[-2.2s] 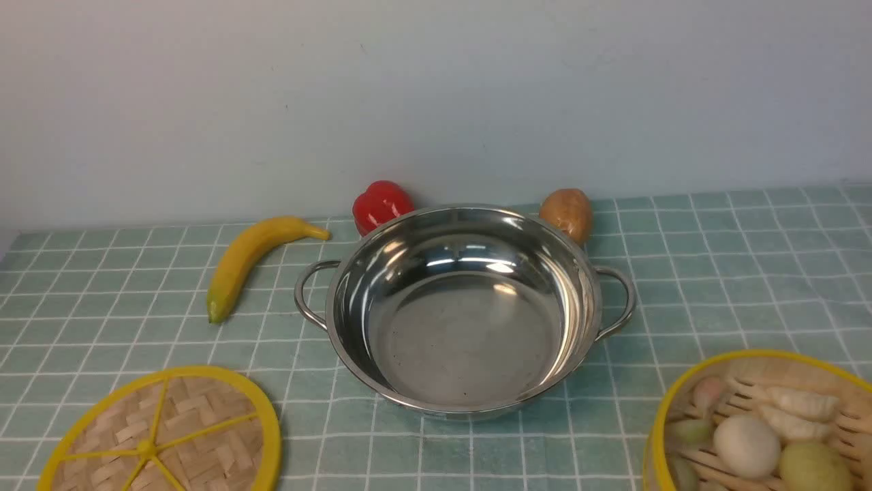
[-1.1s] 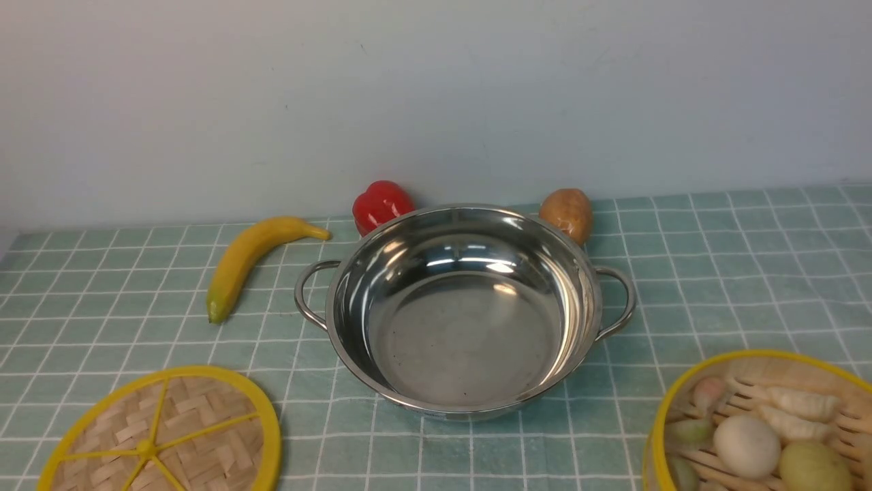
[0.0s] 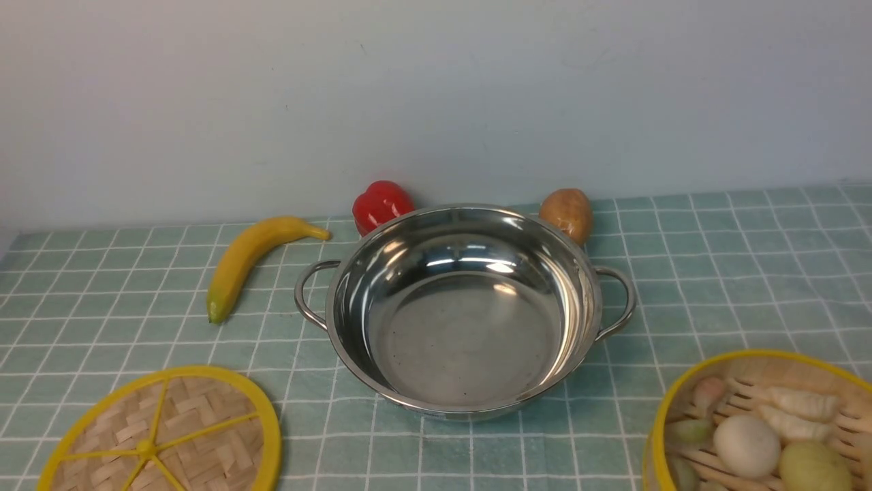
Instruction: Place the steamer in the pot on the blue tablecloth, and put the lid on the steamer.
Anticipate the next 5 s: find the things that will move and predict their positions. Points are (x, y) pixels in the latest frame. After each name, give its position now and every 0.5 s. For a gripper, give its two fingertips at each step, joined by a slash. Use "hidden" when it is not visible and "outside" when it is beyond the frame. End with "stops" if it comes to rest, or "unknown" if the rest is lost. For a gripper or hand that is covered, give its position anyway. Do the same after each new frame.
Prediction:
bamboo steamer basket with buns: (777, 445) (777, 445) (777, 445) (777, 445) (777, 445) (777, 445) (779, 443) (782, 442) (784, 386) (721, 269) (570, 228)
robot's right gripper: outside outside outside outside outside outside outside outside outside (706, 349)/(711, 341) (507, 300)/(509, 291)

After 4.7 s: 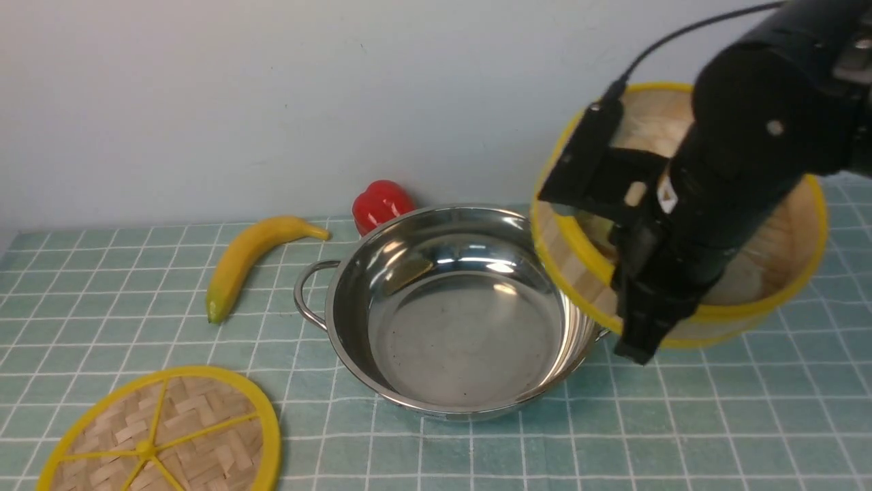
bamboo steamer basket with buns: (680, 215) (497, 236) (466, 259) (473, 283) (472, 299) (466, 301) (462, 303) stops
robot's right gripper: (637, 310)/(641, 301) (466, 319)/(467, 310) (466, 370)/(466, 362) (465, 386)/(466, 378) (465, 391)/(465, 375) (469, 388)/(470, 359) (467, 387)/(470, 345) (454, 376)/(462, 328) (410, 344)/(424, 296) (413, 371)/(425, 326) (420, 372)/(426, 347)

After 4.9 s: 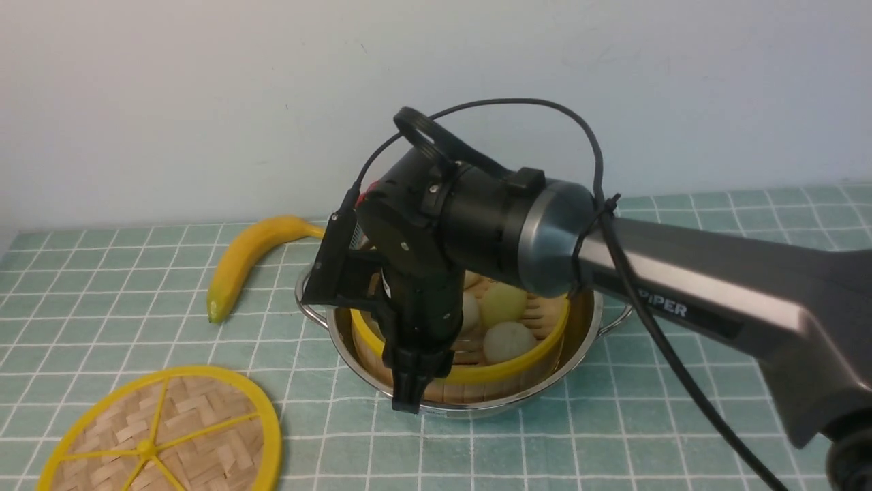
robot's right gripper: (419, 370)/(427, 340) (423, 369)/(429, 347) (421, 354)/(429, 320) (434, 177)/(434, 177) (422, 79)/(423, 78) (707, 158)/(711, 157) outside outside outside outside outside

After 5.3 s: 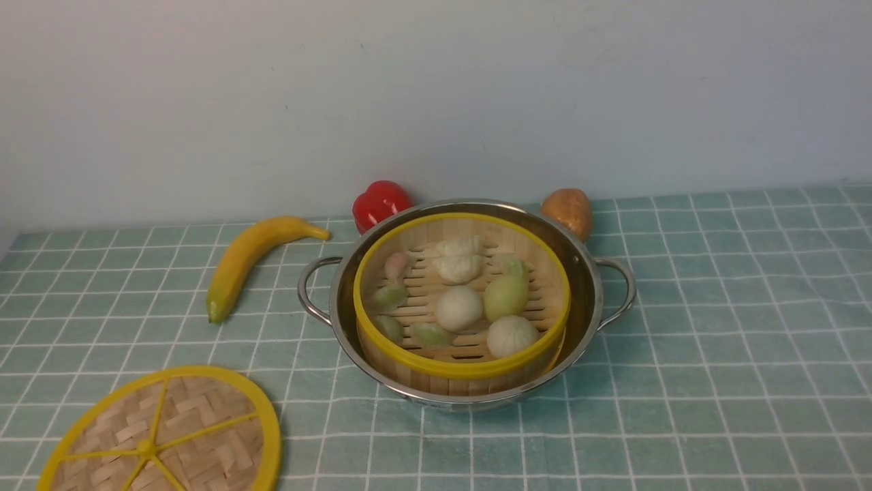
woven bamboo lid with yellow rim: (157, 456) (157, 456) (157, 456) (157, 456) (158, 456) (160, 456) (159, 444) (140, 346) (206, 225) (419, 232) (451, 255)
robot's left gripper: outside outside outside (29, 420)/(64, 420) (123, 416)/(149, 420) (135, 442)/(161, 443) (143, 453)/(158, 453) (124, 374)/(138, 375) (148, 198)/(159, 204) (394, 207)/(401, 218) (427, 234)/(433, 245)

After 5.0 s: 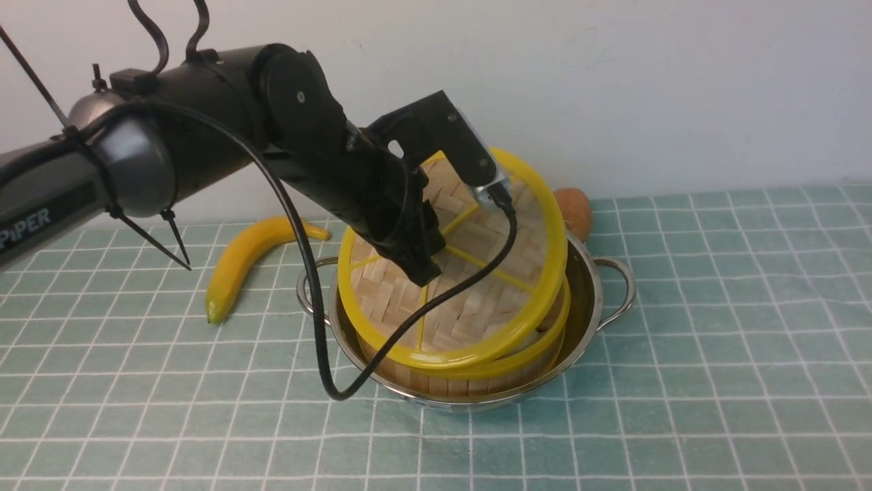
woven bamboo lid with yellow rim: (452, 256) (453, 256) (457, 267) (460, 276) (462, 282) (467, 268) (462, 275) (461, 278) (463, 285) stops
robot's left gripper: (427, 234)/(433, 245) (428, 230)/(434, 241) (436, 237)/(441, 248) (449, 255)/(453, 266) (453, 252)/(456, 263) (450, 236)/(453, 246) (445, 238)/(449, 249) (449, 238)/(453, 249) (458, 248)/(462, 258) (463, 240)/(470, 258) (398, 63)/(437, 100)

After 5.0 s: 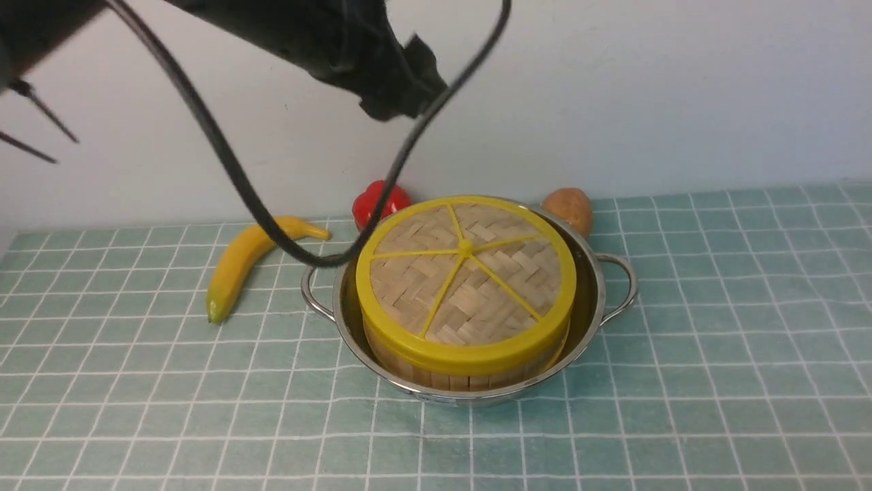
robot's left gripper: (398, 63)/(437, 100) outside (14, 247)/(91, 261) (11, 483)/(87, 488) outside outside stops

